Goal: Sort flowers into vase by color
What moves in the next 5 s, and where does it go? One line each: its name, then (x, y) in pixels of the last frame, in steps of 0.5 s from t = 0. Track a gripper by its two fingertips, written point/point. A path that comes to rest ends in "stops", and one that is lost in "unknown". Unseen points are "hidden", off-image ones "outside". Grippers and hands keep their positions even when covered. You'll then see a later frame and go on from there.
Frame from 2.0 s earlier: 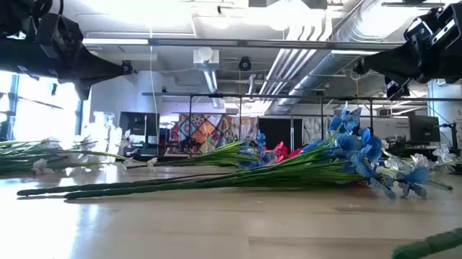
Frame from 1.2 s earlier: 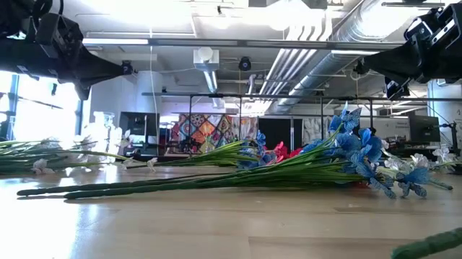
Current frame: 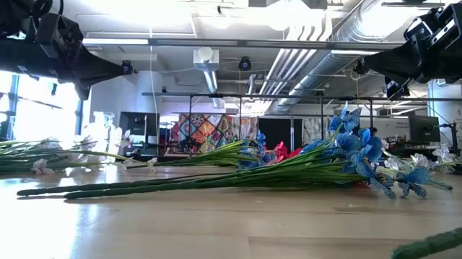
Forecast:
white flower bunch: (417, 167) (417, 167) (417, 167) (417, 167) (417, 167) (417, 167) (408, 154) (385, 122) (354, 76) (336, 60) (337, 74)
robot's left gripper: (125, 72)/(125, 72) (126, 67)/(126, 67) (133, 80)/(134, 75) (154, 79)/(158, 74) (169, 56)/(172, 50) (165, 52)/(168, 47) (162, 55)/(166, 51) (163, 54)/(167, 49) (166, 51)/(169, 45) (159, 58)/(163, 52) (157, 60)/(162, 55)
robot's right gripper: (363, 64)/(363, 64) (356, 58)/(356, 58) (350, 100)/(350, 100) (340, 109)/(341, 109) (381, 119)/(411, 122) (400, 174)/(452, 180) (420, 183)/(440, 184) (397, 145)/(397, 145) (345, 68)/(345, 68) (334, 63)/(334, 63) (338, 86)/(338, 86)

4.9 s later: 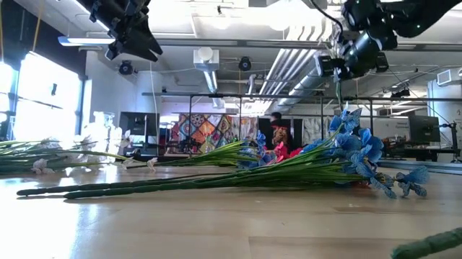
white flower bunch: (337, 70) (335, 89) (333, 96) (326, 95) stops
white flower bunch: (66, 154) (66, 154) (66, 154) (66, 154) (65, 154) (63, 155) (62, 155) (66, 153) (108, 73) (140, 11) (193, 14)
white flower bunch: (45, 158) (45, 158) (45, 158) (45, 158) (45, 158) (45, 158) (45, 158) (45, 158) (56, 158) (108, 156) (111, 156)
robot's left gripper: (158, 60)/(162, 54) (157, 61)/(161, 56) (154, 62)/(159, 56) (142, 68)/(146, 62) (84, 102)/(91, 96) outside outside outside (56, 71)/(56, 71) outside outside
robot's right gripper: (337, 81)/(337, 81) (336, 92)/(347, 93) (339, 93)/(356, 97) (347, 81)/(364, 87) (326, 84)/(342, 96) (327, 92)/(344, 105) (324, 87)/(339, 101) (326, 84)/(341, 99) (318, 59)/(329, 82) outside/(281, 21) outside/(242, 12)

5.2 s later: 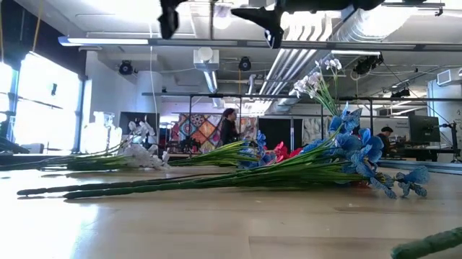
white flower bunch: (214, 14) (227, 23) (235, 26) (320, 35) (334, 44) (342, 54) (338, 65) (335, 75) (332, 82) stops
white flower bunch: (112, 156) (112, 156) (112, 156) (112, 156) (112, 156) (112, 156) (112, 156) (112, 156) (112, 157) (113, 158) (139, 121)
robot's left gripper: outside (235, 8)/(235, 8) (230, 26)/(232, 15) (191, 60)/(196, 50) (190, 51)/(194, 40) (179, 63)/(184, 52) (166, 75)/(172, 66) (129, 97)/(136, 91) (94, 115)/(100, 111) (61, 158)/(67, 156) (52, 174)/(52, 174)
robot's right gripper: outside/(231, 12) outside/(227, 9) (237, 23)/(237, 23) (320, 42)/(320, 42) (343, 57)/(343, 57) (346, 67)/(346, 67) (337, 94)/(344, 95) (348, 85)/(367, 88) (355, 69)/(374, 74) (351, 48)/(367, 60) (350, 46)/(366, 59)

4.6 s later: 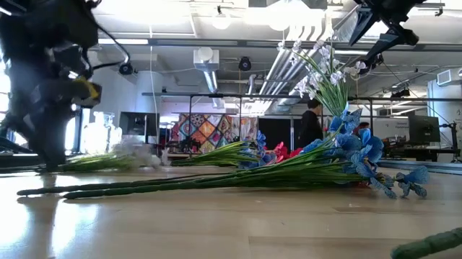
white flower bunch: (113, 158) (145, 112) (177, 65) (209, 19) (251, 13) (262, 11) (299, 15) (345, 20) (379, 31) (389, 46) (384, 45)
robot's left gripper: (54, 166)/(60, 164) (51, 171)/(51, 171) (125, 72)/(125, 72) (204, 25)/(204, 25) (254, 5)/(254, 5) (266, 2)/(266, 2) (252, 49)/(254, 41) (238, 76)/(241, 68) (225, 90)/(229, 84) (217, 99)/(221, 94) (214, 101)/(218, 95)
robot's right gripper: (351, 47)/(366, 60) (350, 45)/(365, 58) (345, 11)/(353, 31) outside/(311, 8) outside/(274, 15) outside/(269, 2) (290, 16)/(290, 16) (347, 18)/(347, 18) (384, 24)/(384, 24) (391, 44)/(391, 44) (385, 50)/(385, 50)

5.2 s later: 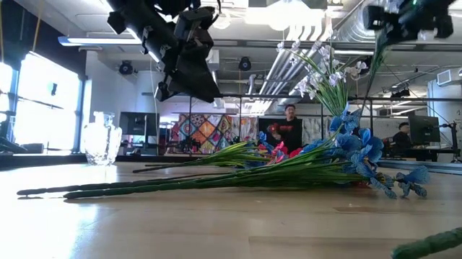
white flower bunch: (382, 41) (378, 25) (367, 41) (359, 55) (358, 56) (354, 73) (353, 83) (358, 83) stops
blue flower bunch: (231, 156) (231, 156) (231, 156) (231, 156) (231, 156) (231, 156) (231, 156) (231, 156) (234, 160) (237, 148) (223, 78)
robot's left gripper: (213, 99)/(217, 93) (219, 88)/(222, 82) (220, 82)/(222, 75) (217, 88)/(219, 82) (212, 96)/(214, 91) (210, 99)/(213, 95) (199, 109)/(202, 105) (200, 145)/(205, 142) (208, 171)/(212, 169) (212, 150)/(212, 150) (218, 62)/(218, 62)
robot's right gripper: (380, 44)/(380, 44) (375, 25)/(375, 25) (361, 48)/(361, 48) (357, 63)/(357, 63) (356, 56)/(356, 56) (352, 82)/(353, 82) (349, 66)/(366, 71) (354, 28)/(372, 40) outside/(364, 10) outside outside

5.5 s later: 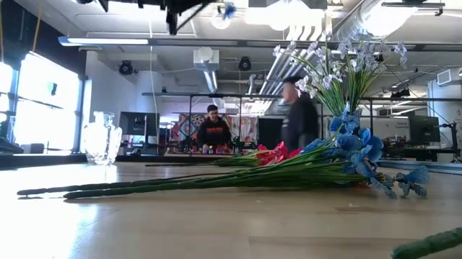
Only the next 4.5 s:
blue flower bunch: (209, 7) (201, 8) (199, 10) (225, 15) (242, 17) (190, 16) (132, 27) (112, 50) (111, 68) (118, 81)
robot's left gripper: outside outside outside (240, 15)/outside (248, 6)/(248, 5) (194, 29)/(194, 29) (128, 33)/(128, 33) (111, 61)/(111, 61) (105, 85)/(114, 82) (95, 63)/(110, 56)
robot's right gripper: outside outside outside outside outside outside (266, 4)/(272, 15) (252, 8)/(259, 19) (252, 8)/(260, 24) (278, 30)/(294, 49)

